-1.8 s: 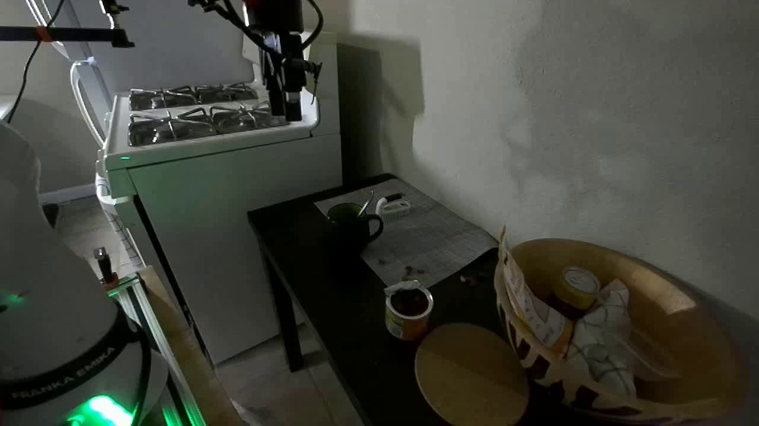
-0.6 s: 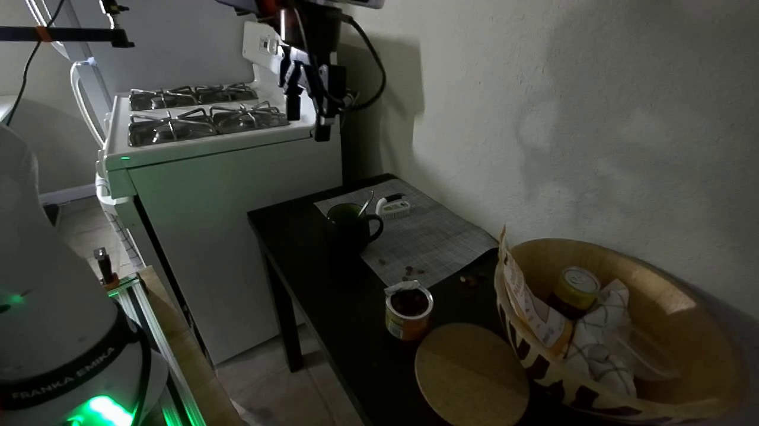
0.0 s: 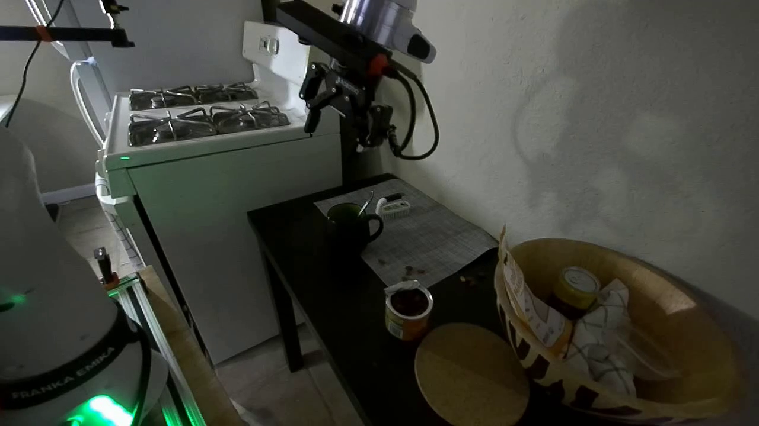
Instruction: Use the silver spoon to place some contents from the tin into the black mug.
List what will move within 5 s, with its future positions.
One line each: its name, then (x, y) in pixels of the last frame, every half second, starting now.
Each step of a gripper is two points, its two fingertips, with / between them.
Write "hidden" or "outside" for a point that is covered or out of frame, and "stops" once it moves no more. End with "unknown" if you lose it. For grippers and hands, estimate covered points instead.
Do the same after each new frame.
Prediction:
gripper: (351, 163)/(312, 135) (361, 164)/(320, 137) (371, 169)/(329, 144) (384, 188)/(346, 168) (382, 193)/(346, 174) (383, 200)/(354, 187) (369, 200)/(355, 195) (373, 210)/(357, 205) (377, 208)/(357, 202) (375, 204)/(355, 200) (371, 205)/(357, 203)

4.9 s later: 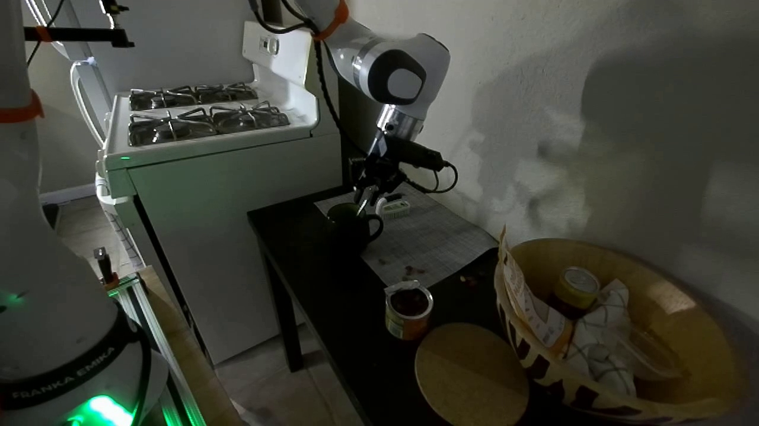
silver spoon: (359, 214) (359, 214) (357, 215) (353, 214) (345, 194) (373, 187) (380, 202) (367, 236) (355, 271) (397, 311) (420, 303)
gripper: (371, 205)/(357, 202) (372, 205)/(357, 203) (369, 203)/(358, 201) (366, 203)/(363, 202) (360, 173)/(357, 172) (381, 141)/(377, 140) (419, 193)/(414, 191) (394, 240)/(389, 236) (369, 260)/(365, 255) (423, 299)/(420, 294) (429, 293)/(426, 289)

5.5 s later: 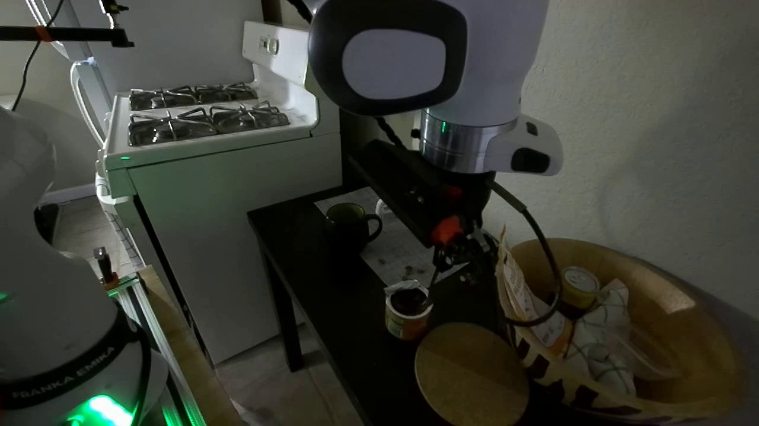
silver spoon: (429, 290) (426, 285) (421, 290) (413, 292) (410, 289) (409, 293) (395, 286) (371, 272) (355, 269) (358, 264) (360, 260)
open orange and white tin: (408, 312) (408, 312) (407, 312) (404, 310) (401, 310) (400, 313) (386, 300) (361, 284) (345, 280) (348, 277) (349, 274)
gripper: (445, 269)/(441, 265) (439, 262)/(435, 259) (434, 268)/(431, 266) (426, 272)/(423, 269) (422, 267)/(419, 265) (422, 275)/(419, 272) (413, 271)/(410, 268) (386, 267)/(383, 263) (373, 274)/(371, 271) (378, 275)/(376, 272) (381, 267)/(379, 263)

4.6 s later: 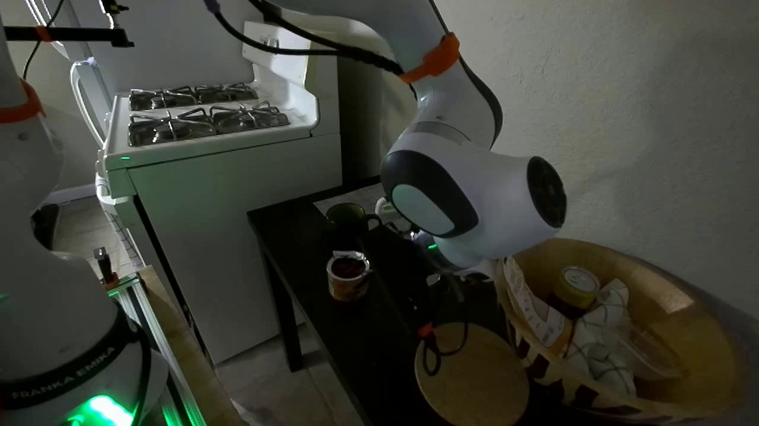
silver spoon: (359, 263) (360, 259) (359, 259) (358, 259) (358, 259) (357, 256) (358, 250) (359, 244) (361, 233) (365, 215) (364, 204)
gripper: (379, 274)/(377, 270) (380, 265)/(378, 262) (375, 264)/(373, 261) (379, 269)/(377, 266) (376, 264)/(374, 261) (377, 263)/(375, 259) (380, 259)/(377, 256) (383, 250)/(380, 247) (387, 237)/(385, 234) (389, 220)/(386, 217) (387, 205)/(384, 202)

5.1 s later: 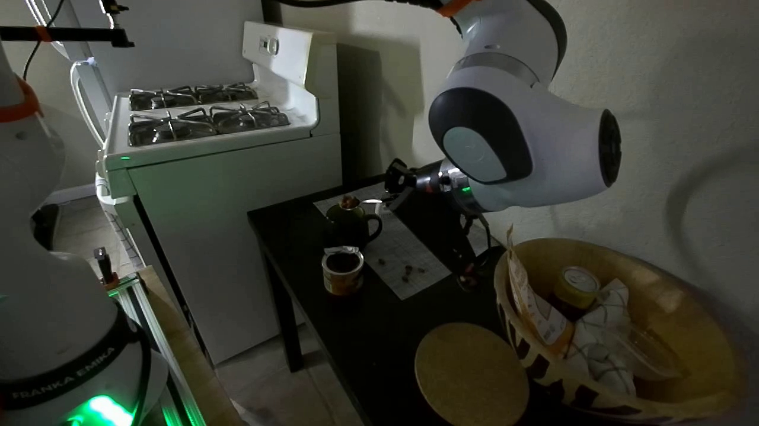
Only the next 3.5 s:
silver spoon: (364, 202) (366, 204) (367, 208) (366, 208) (364, 206) (359, 210) (359, 217) (357, 221)

